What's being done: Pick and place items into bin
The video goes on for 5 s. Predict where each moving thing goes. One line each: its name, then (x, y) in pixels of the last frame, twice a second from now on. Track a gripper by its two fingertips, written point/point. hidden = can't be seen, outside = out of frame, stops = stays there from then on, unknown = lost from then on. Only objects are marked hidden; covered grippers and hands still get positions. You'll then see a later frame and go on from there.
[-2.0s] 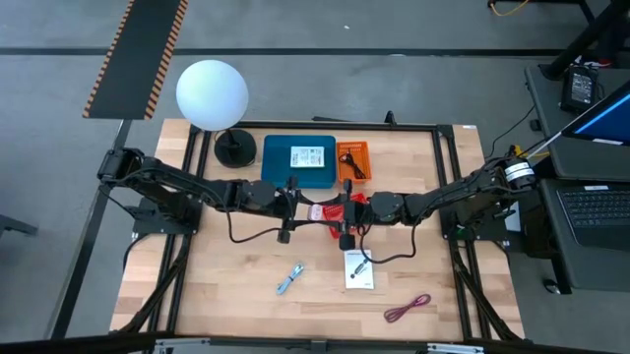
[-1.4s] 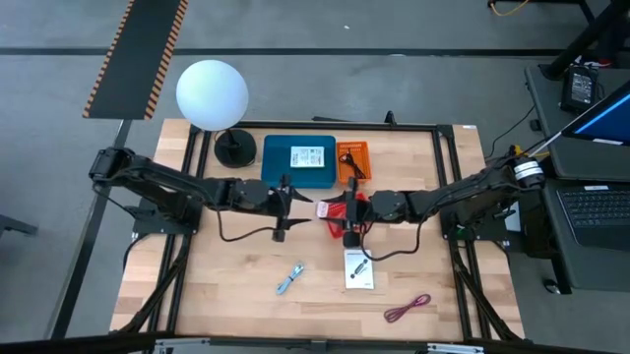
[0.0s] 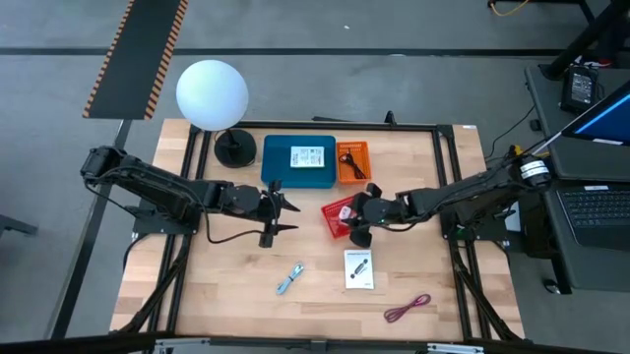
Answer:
robot's right gripper: (343, 219)/(346, 210) (341, 223)/(344, 214) (340, 224)/(344, 213) (341, 225)/(345, 214) (343, 227)/(346, 217) (341, 231)/(347, 213) (345, 230)/(349, 216) (366, 246)/(368, 234) (377, 276)/(377, 274) (396, 293)/(396, 293) (404, 305)/(404, 304)

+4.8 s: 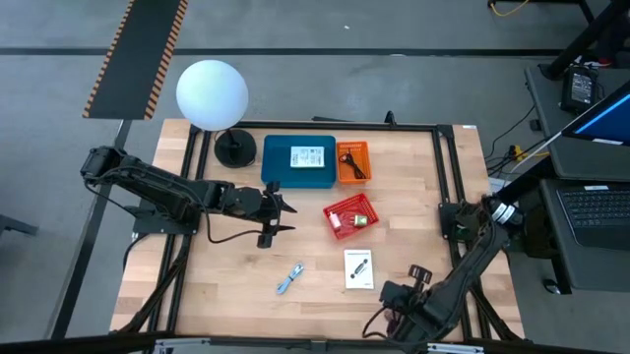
coiled purple cable: (407, 309) hidden hidden hidden hidden hidden hidden (374, 243) (380, 212) (376, 183) (358, 160)
robot's right gripper: (400, 300)/(401, 299) (404, 315)/(406, 307) (406, 317)/(409, 303) (402, 318)/(404, 308) (397, 307)/(397, 306) (395, 297)/(395, 297) (377, 280)/(377, 280) (373, 248)/(373, 248) (380, 213)/(380, 213) (380, 179)/(380, 179) (360, 160)/(360, 160)

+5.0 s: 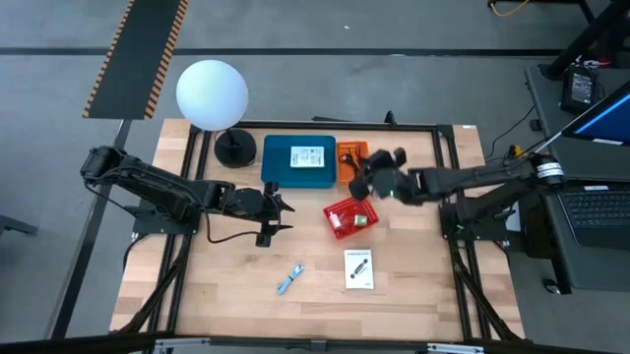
coiled purple cable: (358, 160) (355, 148) (349, 153) (347, 156) stops
robot's left gripper: (295, 212)/(293, 226) (295, 212)/(293, 226) (295, 212)/(293, 226) (295, 212)/(293, 226) (294, 212)/(292, 226) (294, 216)/(291, 231) (296, 227)/(292, 242) (305, 237)/(301, 251) (314, 243)/(311, 254) stops
robot's right gripper: (360, 160)/(360, 160) (357, 148)/(357, 148) (353, 153)/(353, 153) (352, 156)/(353, 155) (354, 159)/(359, 155) (351, 187)/(351, 186) (364, 233)/(364, 233) (373, 255)/(373, 255) (376, 282)/(376, 282) (371, 289)/(371, 289) (372, 288)/(372, 288)

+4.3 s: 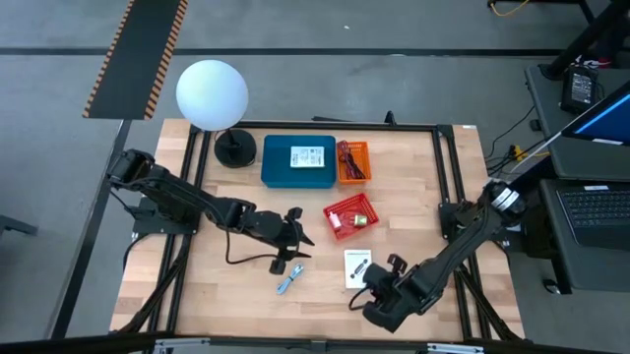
white booklet with product picture: (358, 269) (358, 269) (358, 269) (358, 269) (358, 269) (356, 270) (350, 271) (345, 271) (341, 269) (338, 267) (335, 267)
robot's left gripper: (314, 246)/(311, 256) (314, 247)/(311, 257) (314, 247)/(311, 257) (314, 247)/(311, 257) (314, 247)/(311, 257) (315, 251)/(314, 261) (325, 253)/(325, 261) (321, 255)/(323, 262) (317, 245)/(321, 254) (319, 254)/(323, 262) (320, 249)/(325, 257)
robot's right gripper: (371, 288)/(371, 288) (372, 289)/(372, 289) (371, 287)/(371, 287) (372, 285)/(372, 285) (374, 286)/(374, 286) (372, 283)/(372, 283) (368, 283)/(368, 283) (362, 284)/(362, 284) (359, 282)/(359, 282) (354, 279)/(354, 279) (352, 279)/(352, 279)

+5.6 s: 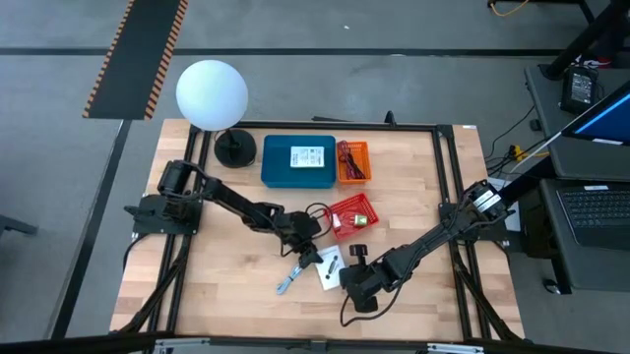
white booklet with product picture: (331, 267) (329, 271) (323, 270) (312, 246) (309, 211) (308, 176) (306, 160) (306, 164) (304, 161) (299, 168) (297, 171)
robot's left gripper: (321, 256)/(323, 262) (321, 263)/(321, 264) (316, 262)/(316, 264) (302, 240)/(302, 241) (297, 207)/(297, 209) (298, 172)/(298, 173) (293, 155)/(294, 157) (296, 163)/(296, 164) (291, 156)/(294, 161) (283, 149)/(287, 156) (283, 178)/(284, 186)
robot's right gripper: (348, 278)/(348, 278) (347, 279)/(347, 279) (345, 279)/(345, 279) (341, 270)/(341, 270) (328, 266)/(328, 266) (333, 238)/(333, 238) (330, 225)/(330, 225) (329, 215)/(329, 215) stops

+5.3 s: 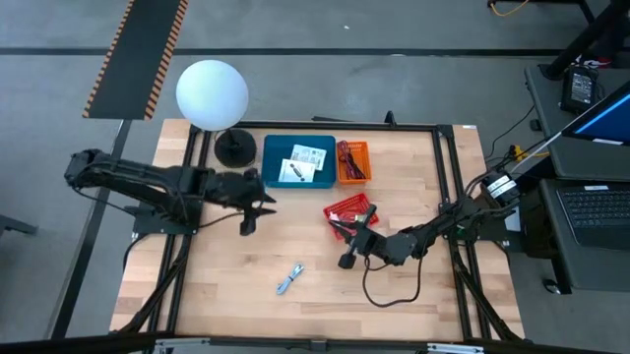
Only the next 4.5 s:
bundled light blue cable: (290, 278) (290, 278) (290, 278) (290, 278) (290, 278) (290, 278) (290, 278) (290, 277) (288, 258) (286, 239)
robot's left gripper: (276, 202)/(276, 210) (271, 261)/(271, 261) (274, 275)/(274, 275) (283, 275)/(283, 275) (284, 271)/(287, 277) (286, 275)/(291, 285) (285, 278)/(288, 286) (284, 278)/(284, 279) (285, 253)/(285, 254) (280, 232)/(280, 233)

